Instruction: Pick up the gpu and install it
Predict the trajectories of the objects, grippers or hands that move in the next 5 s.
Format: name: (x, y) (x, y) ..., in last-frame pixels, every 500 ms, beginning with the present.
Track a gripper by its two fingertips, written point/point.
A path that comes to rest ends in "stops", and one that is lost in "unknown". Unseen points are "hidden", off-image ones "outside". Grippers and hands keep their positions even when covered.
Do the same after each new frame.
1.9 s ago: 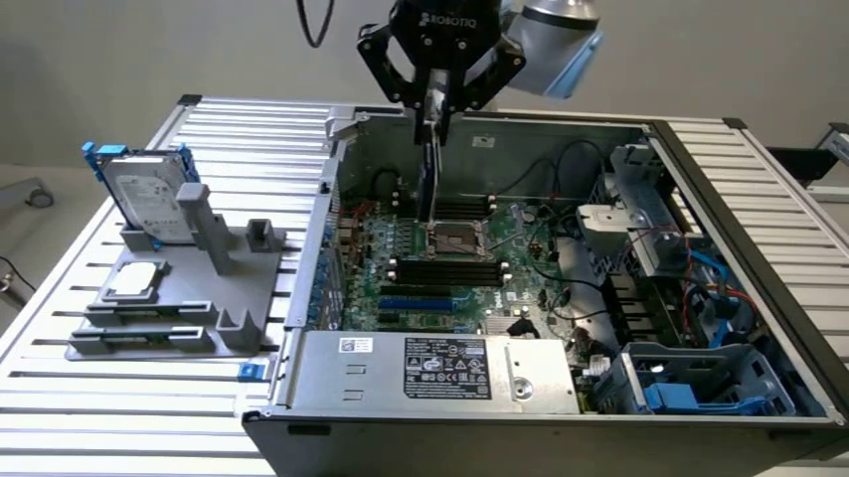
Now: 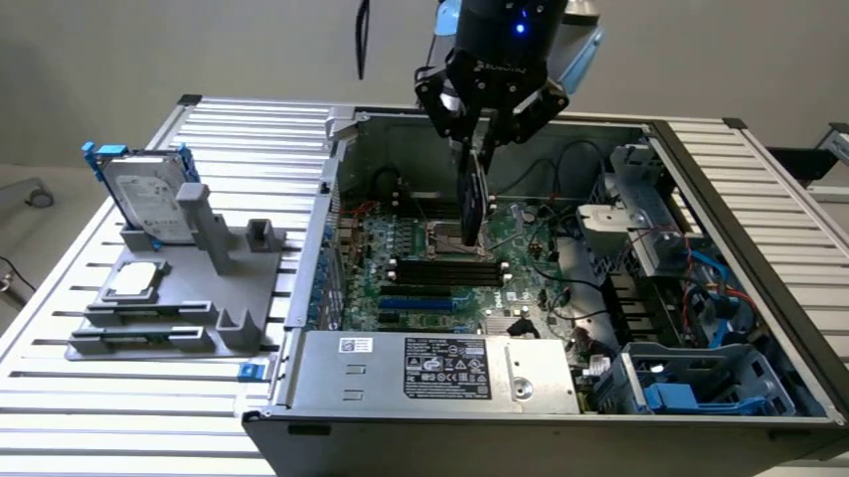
graphics card with black heatsink: (472, 191) (479, 199) (484, 204) stops
gripper: (477, 167)/(461, 166) (484, 174)/(467, 172) (490, 180)/(474, 179) (493, 186)/(478, 185) stops

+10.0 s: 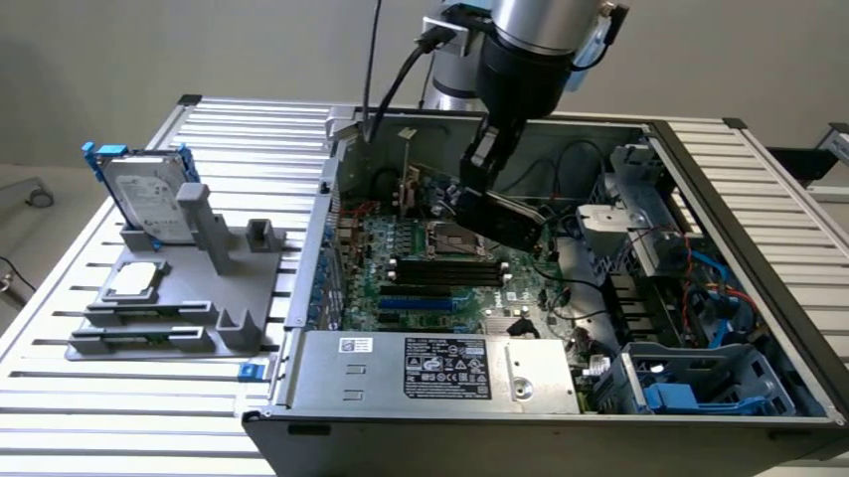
graphics card with black heatsink: (472, 211) (471, 212) (470, 214) (468, 216) (468, 219) (467, 224) (464, 231) (455, 241) (446, 252) (440, 260) (435, 264)
gripper: (477, 194)/(472, 203) (476, 196)/(472, 205) (475, 198)/(472, 208) (474, 201)/(472, 211) (473, 204)/(473, 214) (472, 207)/(473, 218) (469, 216)/(470, 227) (458, 226)/(460, 237) (450, 237)/(451, 248) (446, 245)/(447, 258) (445, 247)/(446, 259)

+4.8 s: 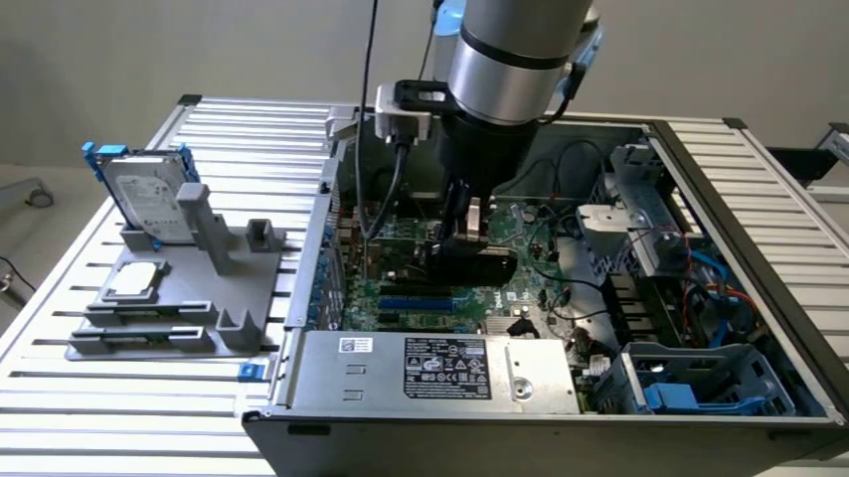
graphics card with black heatsink: (438, 264) (432, 264) (427, 264) (424, 265) (423, 265) (422, 267) (421, 268) (419, 269) (416, 271) stops
gripper: (445, 247)/(446, 259) (442, 247)/(442, 260) (431, 249)/(431, 261) (428, 250)/(428, 263) (427, 251)/(427, 263) (426, 252)/(426, 264) (424, 253)/(425, 266) (423, 255)/(423, 267) stops

